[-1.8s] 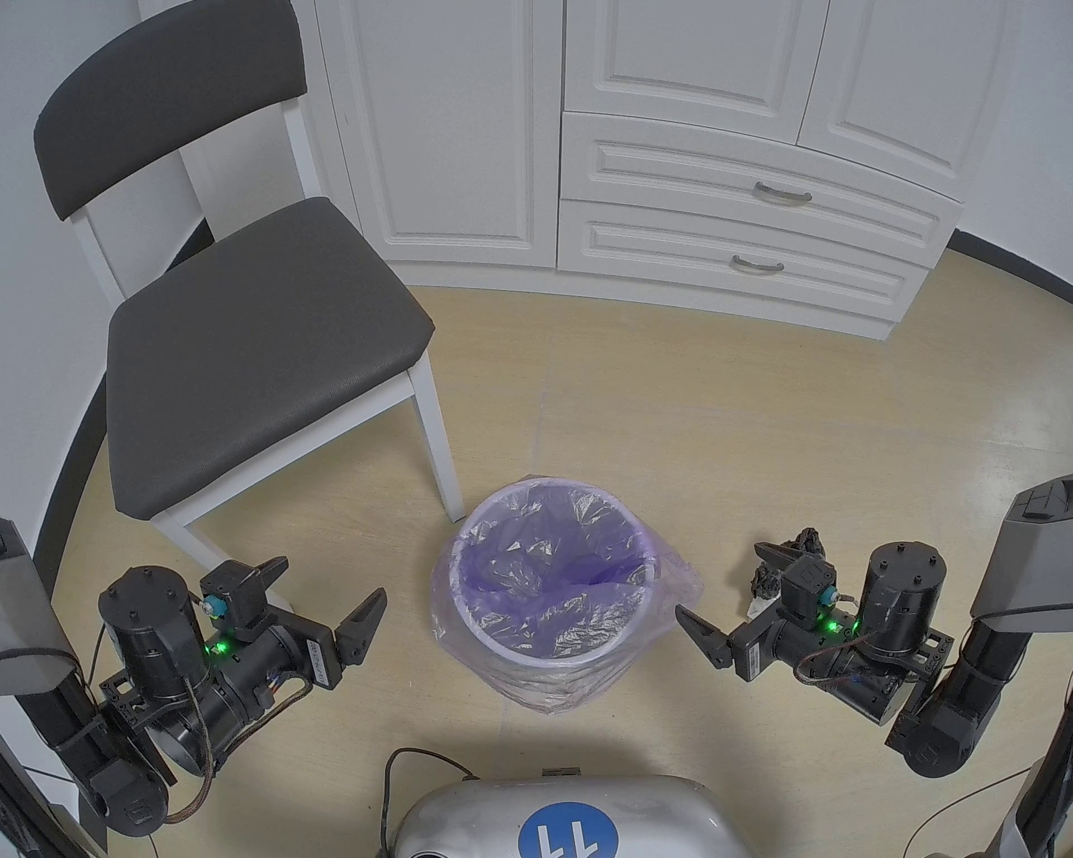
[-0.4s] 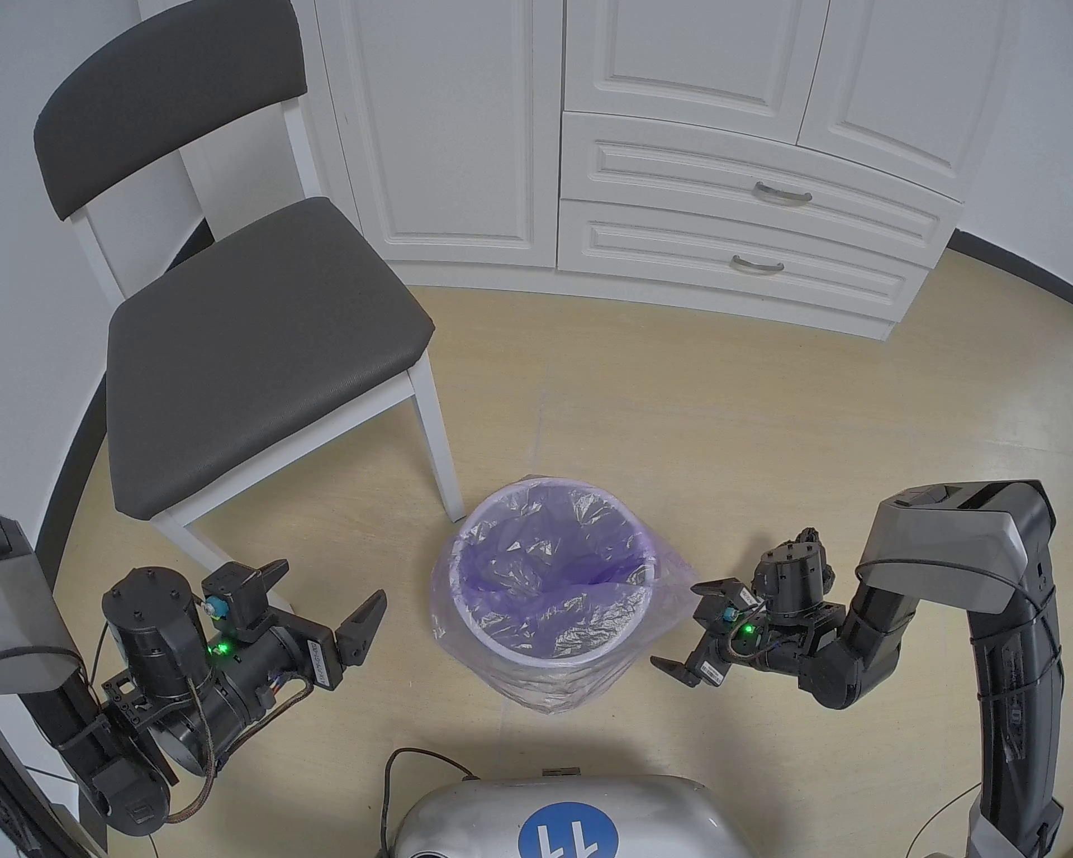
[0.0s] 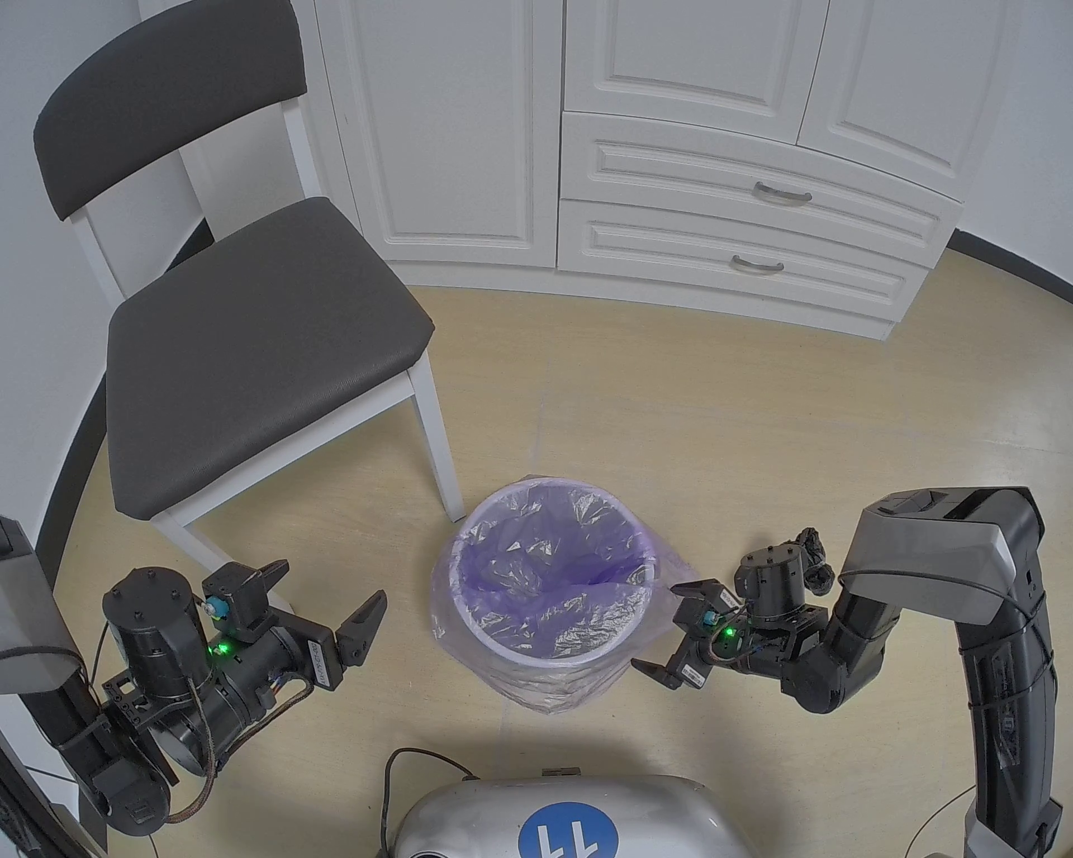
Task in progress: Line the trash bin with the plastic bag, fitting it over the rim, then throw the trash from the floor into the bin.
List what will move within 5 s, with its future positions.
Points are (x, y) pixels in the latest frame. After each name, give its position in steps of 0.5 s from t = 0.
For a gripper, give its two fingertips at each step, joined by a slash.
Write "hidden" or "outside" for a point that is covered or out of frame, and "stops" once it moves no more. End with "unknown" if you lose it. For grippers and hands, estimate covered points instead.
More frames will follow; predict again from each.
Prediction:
robot's left gripper: (285, 568)/(378, 595) (286, 568)/(379, 596) (286, 569)/(379, 597) (289, 574)/(382, 604) (331, 572)/(425, 602) (431, 544)/(519, 574) (468, 529)/(546, 557) (434, 563)/(502, 606) (420, 568)/(493, 612) (397, 540)/(479, 584) (375, 505)/(464, 549)
robot's right gripper: (637, 662)/(674, 594) (639, 639)/(643, 632) (653, 646)/(654, 642) (656, 664)/(675, 620) (699, 669)/(744, 598) (737, 659)/(800, 602) (766, 631)/(833, 583) (778, 629)/(845, 579) (777, 628)/(843, 578) (772, 604)/(840, 553) (774, 587)/(843, 537)

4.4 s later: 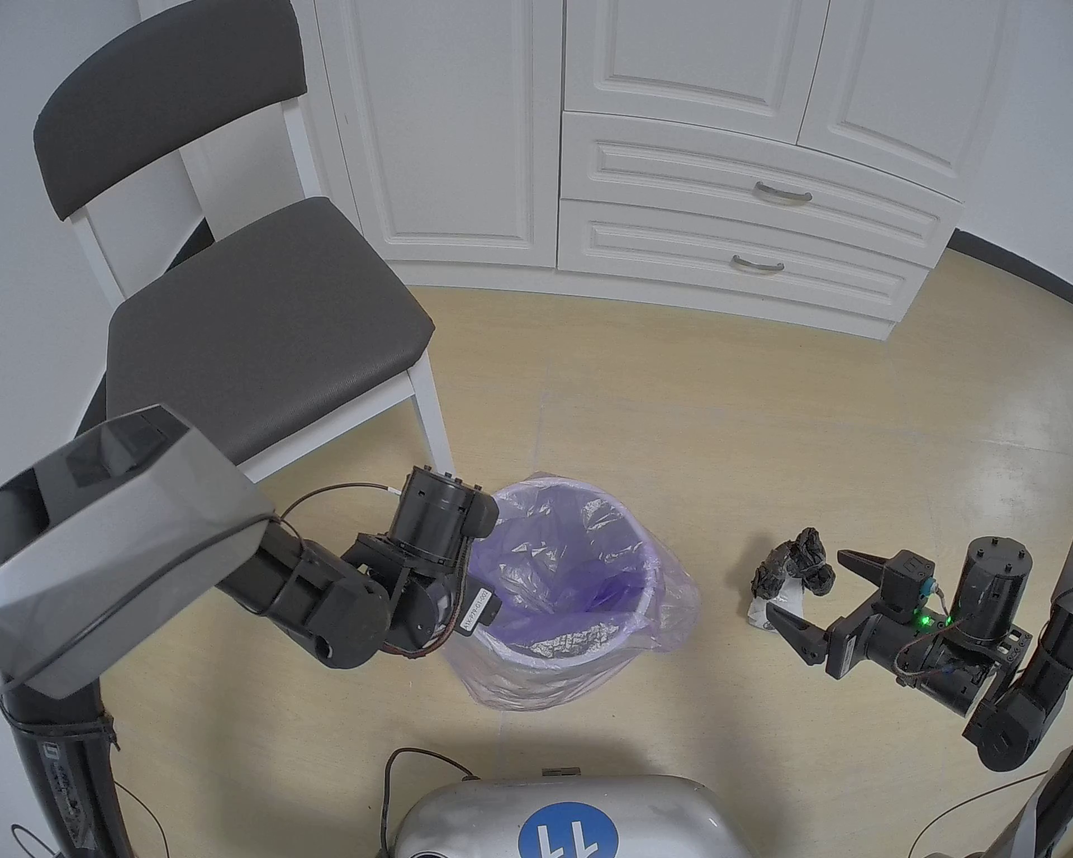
purple plastic bag: (562, 593) (562, 601) (562, 610) (562, 618) (562, 626) (562, 634) (562, 642) (562, 650) (562, 659) (561, 669) (560, 679)
crumpled black and white trash: (786, 581) (787, 588) (788, 594) (789, 600) (790, 606) (790, 612) (791, 618) (792, 624) (793, 631) (790, 643) (786, 656)
robot's left gripper: (403, 547)/(482, 590) (378, 509)/(467, 553) (361, 497)/(453, 542) (343, 482)/(439, 524) (322, 458)/(428, 495) (299, 445)/(409, 481) (273, 447)/(386, 479) (257, 461)/(370, 492) (251, 468)/(365, 501) stops
robot's right gripper: (772, 609)/(840, 558) (774, 589)/(842, 538) (773, 588)/(842, 537) (767, 591)/(836, 538) (767, 590)/(836, 537) (766, 590)/(835, 536) (763, 593)/(832, 537) stops

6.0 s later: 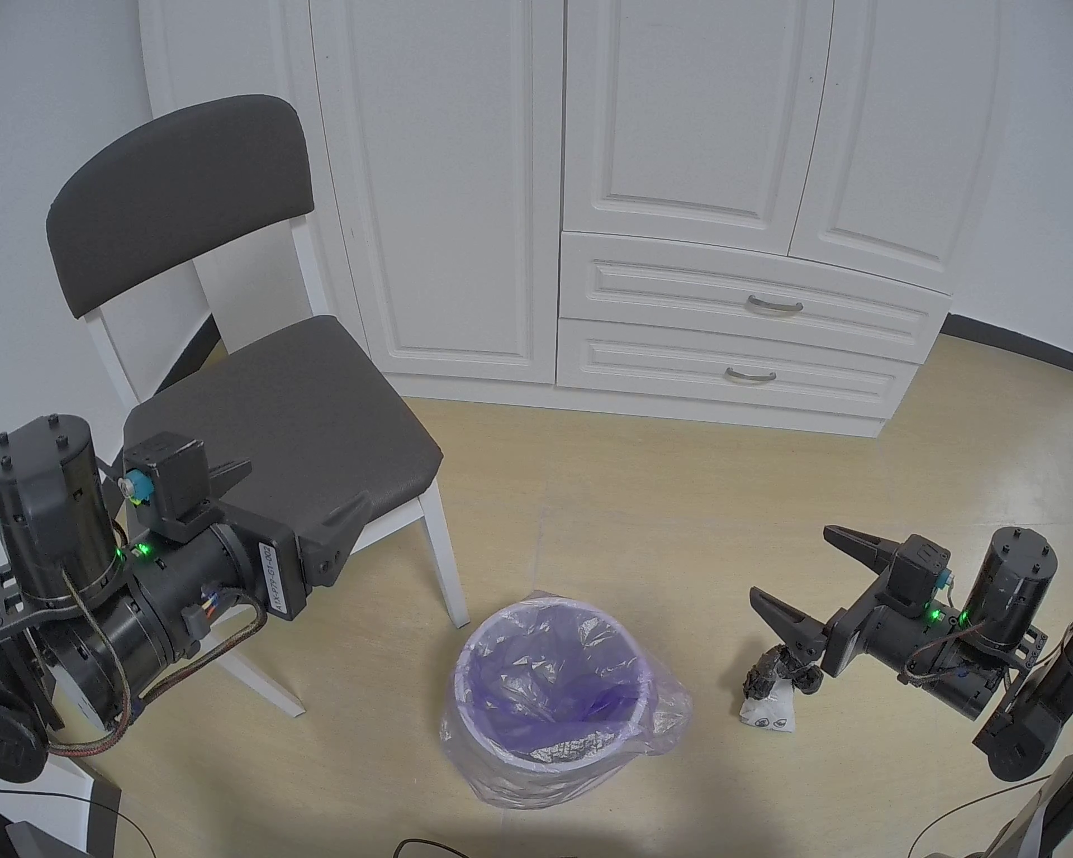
crumpled black and white trash: (778, 684) (778, 684) (778, 684) (778, 684) (778, 684) (778, 684) (778, 684) (778, 684) (777, 684) (774, 685) (772, 663)
robot's left gripper: (248, 466)/(362, 497) (244, 461)/(358, 491) (244, 462)/(358, 492) (244, 464)/(358, 494) (239, 481)/(351, 511) (234, 497)/(344, 524) (223, 511)/(329, 533) (223, 521)/(328, 541) (221, 526)/(324, 544) (216, 532)/(319, 549) (210, 532)/(311, 549)
robot's right gripper: (756, 593)/(826, 534) (758, 591)/(828, 532) (758, 591)/(828, 532) (761, 588)/(830, 530) (794, 571)/(858, 544) (790, 589)/(848, 590) (783, 592)/(838, 596) (770, 588)/(824, 592) (760, 632)/(814, 631) (765, 639)/(808, 638) (786, 625)/(789, 625)

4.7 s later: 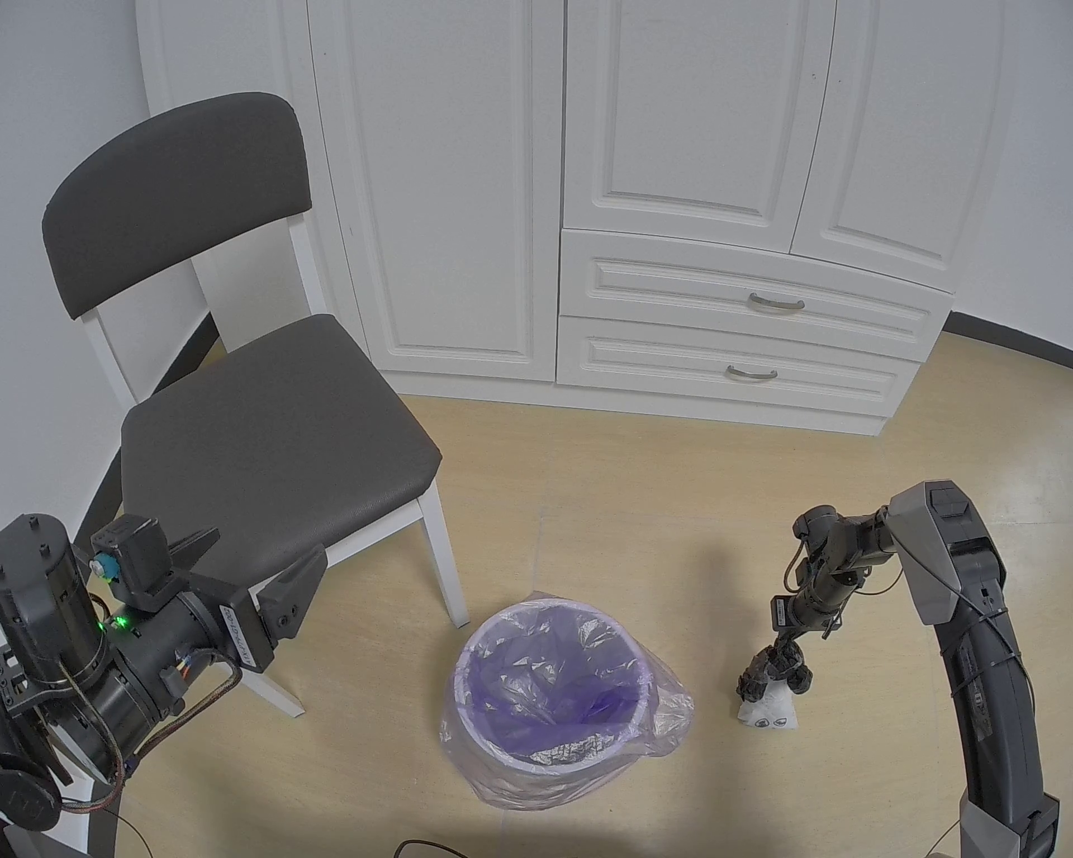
crumpled black and white trash: (773, 685) (772, 649) (776, 614) (771, 586) (680, 624) (594, 658) (541, 671) (537, 685) (547, 698) (542, 706) (532, 706)
robot's left gripper: (216, 532)/(318, 550) (201, 527)/(302, 543) (194, 517)/(294, 531) stops
robot's right gripper: (784, 638)/(790, 638) (788, 609)/(790, 609) (799, 581)/(802, 581) (821, 532)/(824, 531) (766, 531)/(769, 530) (617, 612)/(621, 610) (541, 630)/(544, 628) (551, 649)/(554, 648) (559, 662)/(562, 661) (555, 682)/(559, 680) (522, 675)/(583, 654)

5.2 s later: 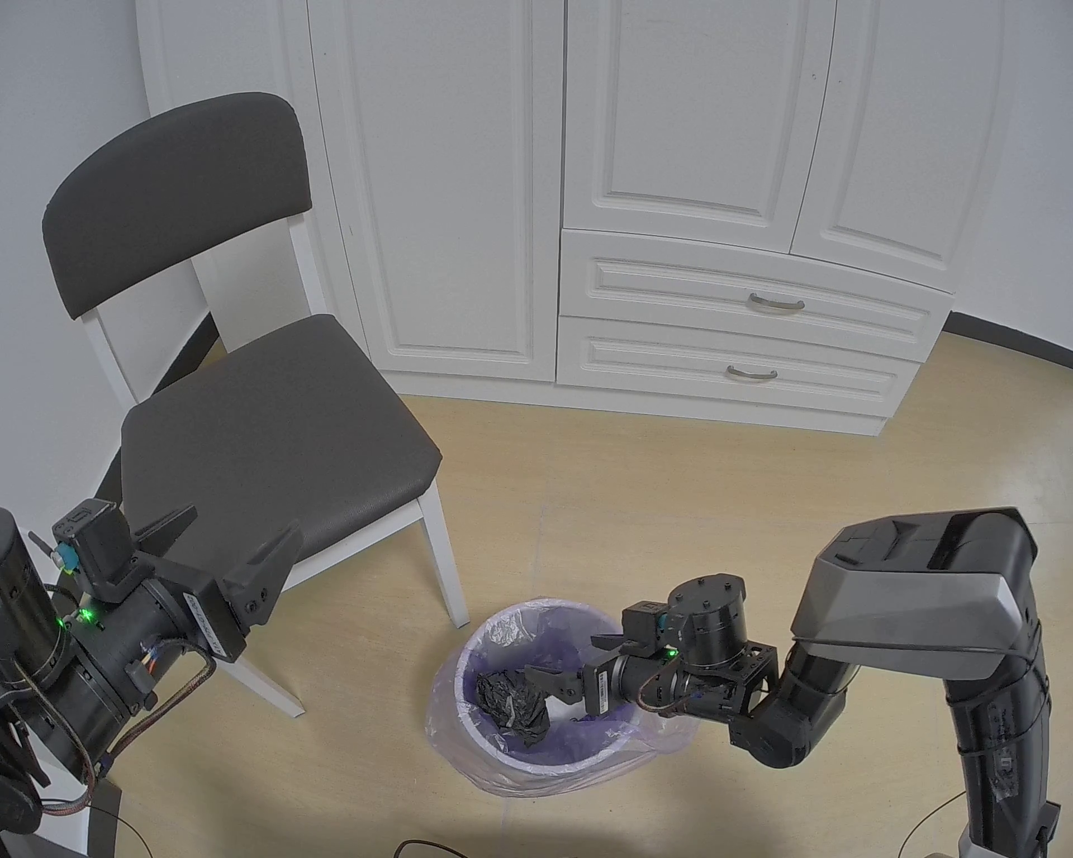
robot's left gripper: (193, 511)/(293, 526) (165, 503)/(263, 518) (77, 479)/(163, 471) outside/(73, 432) outside outside outside/(1, 667) (30, 711)/(103, 741) (52, 722)/(131, 764) stops
robot's right gripper: (532, 670)/(595, 641) (693, 578)/(769, 545) (895, 510)/(963, 511) (1040, 430)/outside outside outside outside outside (1046, 682)/outside (1005, 724)/(1068, 675) (1004, 725)/(1061, 689)

